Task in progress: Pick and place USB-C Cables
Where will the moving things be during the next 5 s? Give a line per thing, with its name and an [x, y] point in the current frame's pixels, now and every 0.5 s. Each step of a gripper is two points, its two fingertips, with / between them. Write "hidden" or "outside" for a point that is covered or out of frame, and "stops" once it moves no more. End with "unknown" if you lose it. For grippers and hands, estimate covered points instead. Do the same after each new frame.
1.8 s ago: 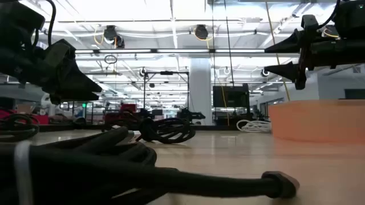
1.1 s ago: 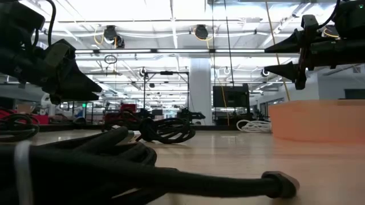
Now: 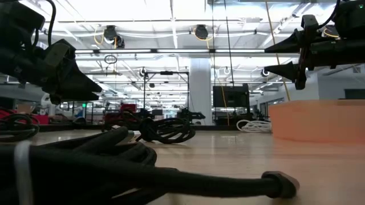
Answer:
robot's left gripper: [100, 98]/[103, 91] [100, 98]/[103, 91] [100, 98]/[103, 91] [100, 97]/[103, 90] [101, 94]/[104, 87] [108, 75]/[109, 66] [111, 46]/[108, 34] [113, 36]/[111, 22] [113, 38]/[111, 21] [112, 22]/[107, 5] [122, 50]/[124, 36]

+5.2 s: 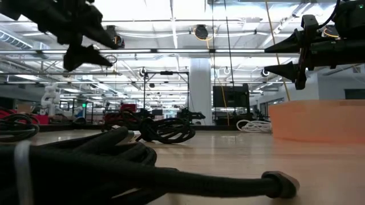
thin black coiled cable: [13, 128] [13, 128] [13, 128] [15, 129] [65, 105] [116, 82] [155, 61] [178, 55] [200, 56] [242, 48] [275, 40]
robot's left gripper: [112, 67]/[117, 51] [43, 112]/[52, 97] [28, 133]/[39, 129] [43, 140]/[51, 140] [53, 135]/[53, 135] [121, 84]/[121, 84] [154, 58]/[154, 58] [178, 55]/[178, 55] [200, 60]/[201, 60] [245, 48]/[245, 47] [279, 46]/[280, 46]
robot's right gripper: [267, 54]/[267, 69] [267, 54]/[268, 69] [267, 54]/[268, 69] [267, 54]/[268, 69] [267, 54]/[268, 69] [267, 54]/[268, 69] [267, 54]/[267, 69] [267, 49]/[267, 65] [271, 32]/[267, 50] [282, 5]/[273, 24] outside/[282, 10]

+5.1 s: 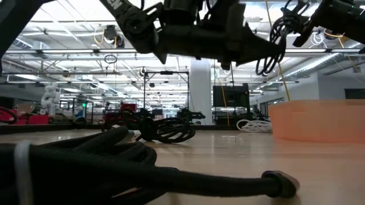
thin black coiled cable: [281, 39] [283, 58] [290, 46] [293, 39] [297, 40] [309, 75] [323, 118] stops
robot's left gripper: [280, 50]/[281, 50] [289, 64]/[290, 64] [292, 60]/[292, 60] [300, 53]/[300, 53] [297, 63]/[297, 63] [300, 77]/[302, 76] [297, 78]/[301, 76] [253, 91]/[256, 88] [167, 97]/[167, 95] [131, 122]/[129, 120] [130, 129]/[130, 128]
robot's right gripper: outside/[282, 10] outside/[281, 12] outside/[281, 12] outside/[281, 12] outside/[281, 12] outside/[280, 14] outside/[279, 14] outside/[279, 15] stops

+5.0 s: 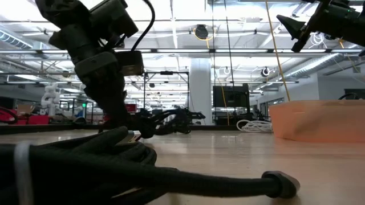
black cable bundle with strap: [147, 124] [167, 109] [200, 59] [206, 36] [208, 28] stops
robot's left gripper: [130, 129]/[130, 128] [151, 114]/[151, 114] [186, 72]/[187, 72] [196, 49]/[196, 49] [197, 45]/[197, 44] stops
robot's right gripper: outside/[278, 17] outside/[278, 17] outside/[278, 17] outside/[278, 17] [282, 5]/[275, 24] [284, 2]/[276, 22] [282, 6]/[274, 26] [274, 23]/[271, 41] [273, 27]/[272, 44] [274, 25]/[272, 42] [270, 27]/[269, 42]

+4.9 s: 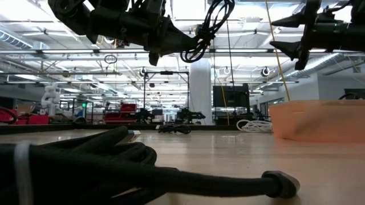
black cable bundle with strap: [208, 29] [207, 31] [205, 35] [206, 30] [207, 25] [207, 22] [207, 20] [206, 18] [220, 30] [235, 42] [265, 58]
robot's left gripper: [197, 46]/[197, 45] [197, 47]/[197, 47] [196, 49]/[196, 48] [197, 43]/[197, 43] [197, 42]/[198, 41] [198, 35]/[198, 35] [199, 33]/[199, 33] [199, 31]/[200, 31] [200, 30]/[200, 30] [199, 33]/[200, 27] [199, 34]/[200, 28]
robot's right gripper: [272, 27]/[271, 43] [259, 21]/[257, 34] [250, 20]/[247, 35] outside/[236, 15] [230, 5]/[228, 22] [226, 7]/[226, 23] [213, 3]/[213, 19] [214, 11]/[214, 13] [214, 12]/[214, 13] [221, 31]/[221, 31] [259, 47]/[259, 47]

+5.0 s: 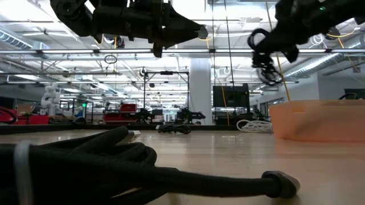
black cable bundle with strap: [265, 58] [294, 76] [315, 91] [313, 101] [311, 110] stops
black braided cable with white tie: [80, 170] [80, 170] [80, 170] [80, 170] [80, 170] [80, 170] [80, 170] [80, 170] [80, 162] [80, 141] [86, 131]
robot's left gripper: [199, 34]/[200, 28] [197, 42]/[199, 36] [196, 46]/[198, 40] [195, 52]/[197, 47] [174, 94]/[177, 91] [153, 111]/[153, 108] [128, 101]/[128, 91] [99, 119]/[100, 99] [73, 149]/[70, 131] [79, 175]/[74, 171] [111, 168]/[109, 168]
robot's right gripper: [259, 47]/[259, 47] [281, 66]/[281, 66] [297, 79]/[297, 80] [286, 60]/[285, 66] [271, 22]/[269, 30] [268, 30]/[266, 38] [267, 30]/[264, 39] [280, 21]/[274, 33] [290, 8]/[282, 22] stops

